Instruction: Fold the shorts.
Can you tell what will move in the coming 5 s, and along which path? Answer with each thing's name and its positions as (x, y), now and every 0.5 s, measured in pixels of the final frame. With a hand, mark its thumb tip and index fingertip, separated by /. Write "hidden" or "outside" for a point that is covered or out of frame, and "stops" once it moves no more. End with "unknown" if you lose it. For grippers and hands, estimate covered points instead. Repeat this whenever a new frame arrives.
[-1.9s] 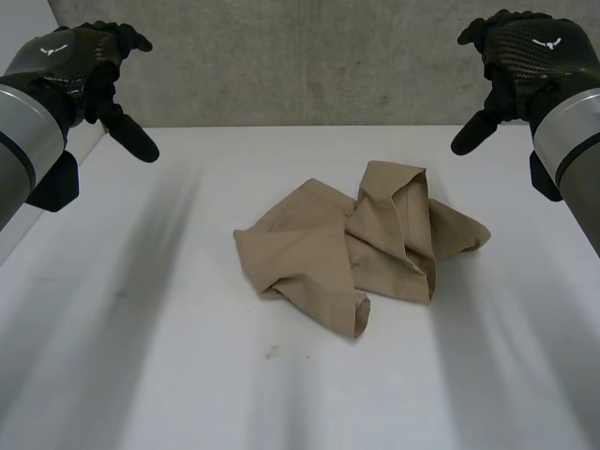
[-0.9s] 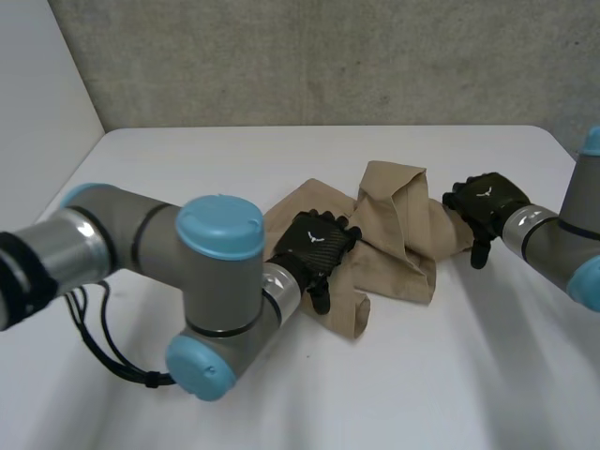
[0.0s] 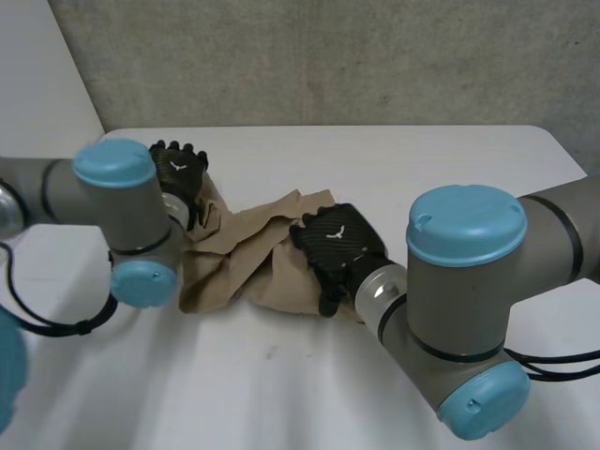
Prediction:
khaki shorts: (264, 255) (275, 268) (272, 273) (269, 274) (254, 274) (255, 186) (295, 164) (320, 228) (322, 241) stops
left robot hand: (202, 219)/(203, 156) (263, 255)/(280, 161) (310, 278)/(310, 188) (247, 277)/(243, 225) (193, 288)/(201, 250) (165, 148)/(179, 132) (201, 134)/(215, 103) (202, 271)/(229, 196) (195, 310)/(226, 227) (207, 319)/(229, 250) (219, 324)/(233, 266)
right robot hand: (326, 312)/(294, 233) (375, 348)/(343, 263) (382, 382)/(356, 297) (387, 364)/(369, 290) (394, 311)/(368, 257) outside (436, 234)/(416, 186) (443, 279)/(421, 227) (447, 310)/(424, 256) (447, 313)/(423, 258) (447, 317)/(422, 261)

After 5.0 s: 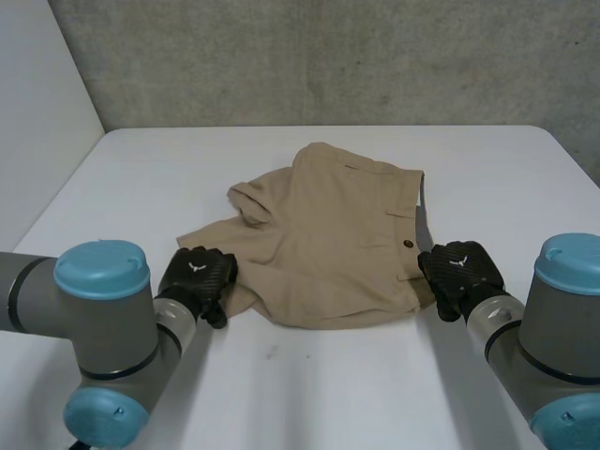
khaki shorts: (320, 242) (319, 243) (317, 247) (313, 247) (313, 247) (320, 276) (335, 192) (349, 84) (343, 189) (337, 294) (331, 111)
left robot hand: (219, 324)/(233, 266) (222, 320)/(235, 269) (195, 340)/(216, 291) (174, 323)/(192, 281) (174, 323)/(193, 283) (169, 374)/(193, 332) (166, 405)/(192, 361) outside outside (134, 362)/(173, 309) outside
right robot hand: (447, 317)/(422, 261) (445, 319)/(421, 263) (438, 323)/(419, 267) (442, 326)/(413, 269) (422, 321)/(397, 264) (453, 336)/(414, 286) (472, 345)/(425, 299) outside outside (492, 365)/(438, 323) (490, 111)/(463, 92)

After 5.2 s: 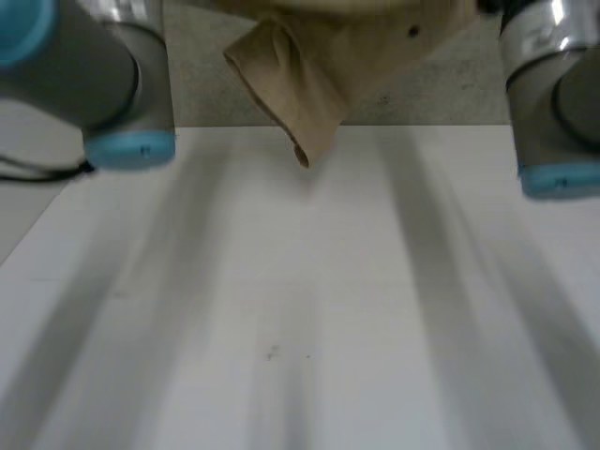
khaki shorts: (328, 37) (323, 210) (316, 215) (304, 201) (345, 143) (368, 158) (323, 105) (307, 155) (312, 251) (308, 290) (307, 298)
left robot hand: outside (201, 281)/(217, 236) (201, 245)/(221, 200) (205, 183)/(220, 143) outside (202, 96)/(208, 61) (171, 43)/(178, 24) (176, 191)/(190, 163) (212, 288)/(236, 234) (244, 245)/(277, 172) (277, 226)/(315, 172)
right robot hand: (489, 9)/(473, 0) (449, 277)/(421, 231) (408, 305)/(394, 249) (402, 284)/(391, 238) outside (448, 82)/(435, 33) (453, 64)/(439, 19) (438, 190)/(417, 148) (434, 309)/(402, 265) (446, 355)/(407, 306) (448, 370)/(407, 320)

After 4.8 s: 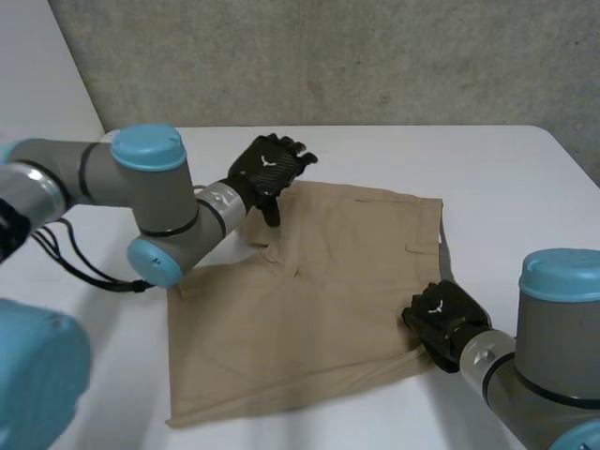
khaki shorts: (307, 298) (307, 298) (307, 298) (307, 298) (307, 297) (305, 295) (303, 294) (303, 292) (303, 289) (312, 270) (327, 242)
left robot hand: (274, 223)/(314, 159) (283, 231)/(317, 190) (279, 225)/(306, 196) (279, 225)/(304, 199) (250, 226)/(274, 200) (197, 241)/(221, 200) (174, 277)/(196, 207) (182, 383)/(209, 305) (197, 415)/(220, 358) (218, 342)/(237, 292) (249, 253)/(270, 193)
right robot hand: (447, 368)/(406, 318) (449, 374)/(409, 324) (449, 376)/(409, 325) (449, 376)/(409, 325) (449, 377)/(409, 327) (449, 374)/(409, 323) (446, 362)/(408, 309) (441, 345)/(410, 292) (438, 337)/(411, 284) (431, 299)/(407, 241) (418, 236)/(399, 172)

